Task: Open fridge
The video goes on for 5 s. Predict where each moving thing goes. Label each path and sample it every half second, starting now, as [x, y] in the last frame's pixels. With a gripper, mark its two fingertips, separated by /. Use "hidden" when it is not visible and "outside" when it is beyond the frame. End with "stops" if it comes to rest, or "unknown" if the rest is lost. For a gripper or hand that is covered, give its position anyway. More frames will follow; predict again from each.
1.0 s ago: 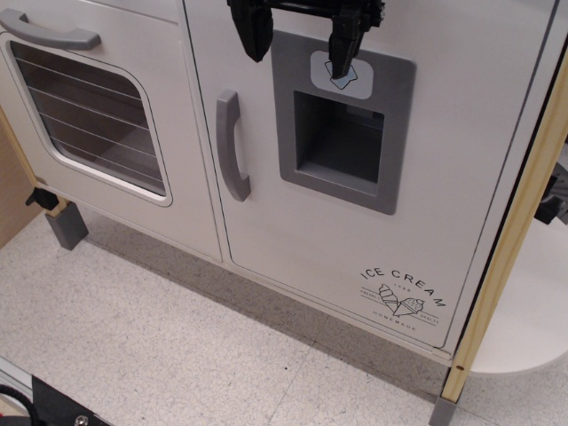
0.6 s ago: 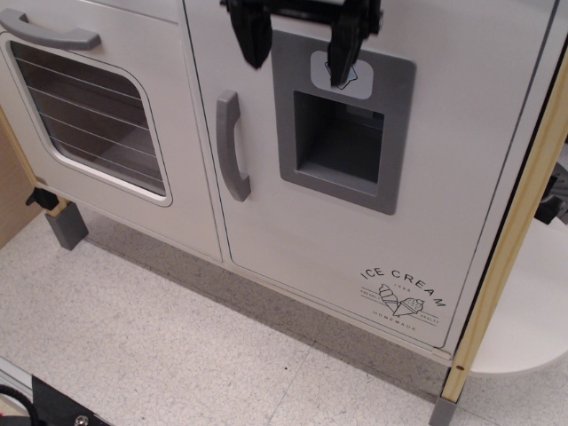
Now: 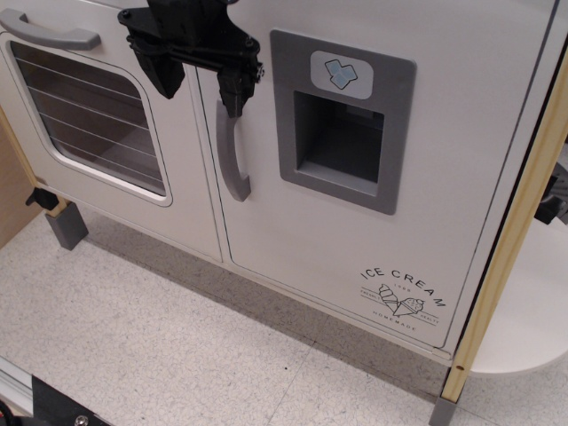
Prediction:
white toy fridge door with gray handle: [351, 142] [351, 142] [351, 142] [348, 145] [343, 151] [337, 160] [338, 159] [338, 159] [338, 159] [336, 161] [328, 173]
black robot gripper: [169, 98]/[234, 116] [176, 114]/[235, 134] [193, 123]/[247, 142] [199, 137]/[233, 149] [195, 150]/[216, 157] [179, 173]/[200, 170] [111, 157]/[158, 174] [21, 68]/[93, 75] [3, 28]/[81, 23] [51, 26]/[126, 14] [64, 52]/[142, 40]

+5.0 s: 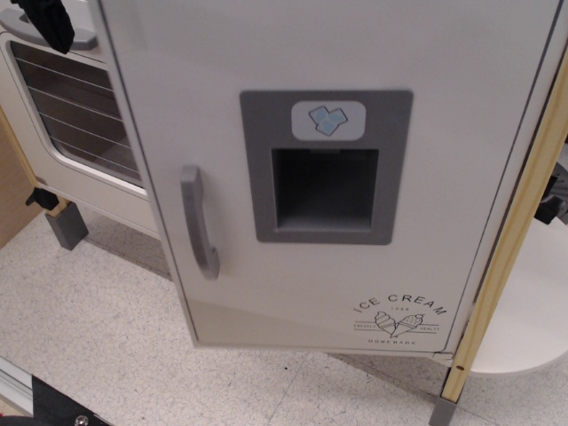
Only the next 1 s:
white toy fridge door with gray handle: [328, 173] [327, 196] [343, 238]
black robot gripper: [64, 52]/[142, 40] [54, 83]/[135, 82] [94, 106]/[179, 115]

